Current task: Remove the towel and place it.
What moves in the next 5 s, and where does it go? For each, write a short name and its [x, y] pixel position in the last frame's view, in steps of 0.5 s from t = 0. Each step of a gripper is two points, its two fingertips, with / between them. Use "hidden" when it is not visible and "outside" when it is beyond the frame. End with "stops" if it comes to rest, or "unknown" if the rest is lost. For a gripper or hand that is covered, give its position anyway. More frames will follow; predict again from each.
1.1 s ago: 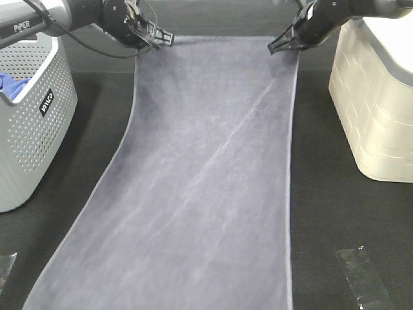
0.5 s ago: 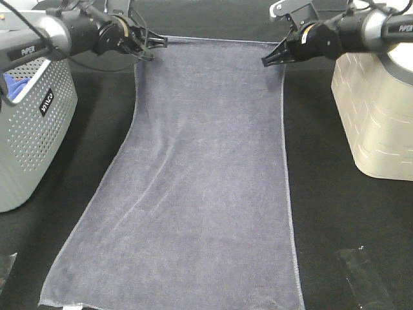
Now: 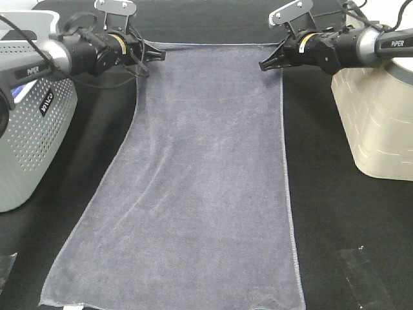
grey towel: [194, 194] [194, 196] [194, 201] stops
left gripper: [165, 56]/[163, 53] [165, 65]/[163, 61] [163, 64]/[161, 61] [161, 67]/[160, 64] [160, 68]/[158, 66] [164, 47]/[154, 38] outside outside outside outside outside
right gripper: [261, 67]/[261, 63] [264, 69]/[265, 66] [267, 70]/[267, 67] [268, 74]/[269, 70] [270, 81]/[274, 73] [275, 70]/[280, 58] [265, 30]/[270, 16] outside outside outside outside

